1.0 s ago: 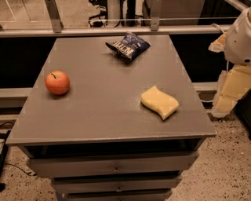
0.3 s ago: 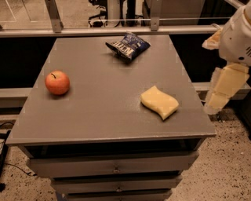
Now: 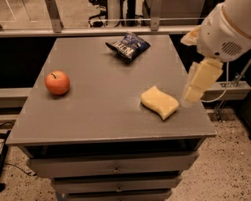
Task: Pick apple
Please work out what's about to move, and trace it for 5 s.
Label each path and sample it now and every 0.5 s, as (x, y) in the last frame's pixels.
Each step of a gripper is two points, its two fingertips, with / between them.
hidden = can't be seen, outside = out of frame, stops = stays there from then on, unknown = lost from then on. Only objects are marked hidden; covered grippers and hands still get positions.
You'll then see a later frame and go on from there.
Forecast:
red apple: (57, 83) (57, 83) (57, 83) (57, 83) (57, 83) (57, 83) (57, 83) (57, 83) (57, 83) (55, 77) (52, 65)
robot gripper: (186, 104)/(182, 41) (142, 95)/(140, 37) (122, 93)/(122, 37) (99, 94)/(105, 43) (76, 95)/(87, 50) (57, 95)/(71, 54) (51, 97)/(64, 56) (49, 97)/(59, 60) (48, 92)/(55, 70) (46, 85)/(53, 64) (44, 73)/(49, 51)

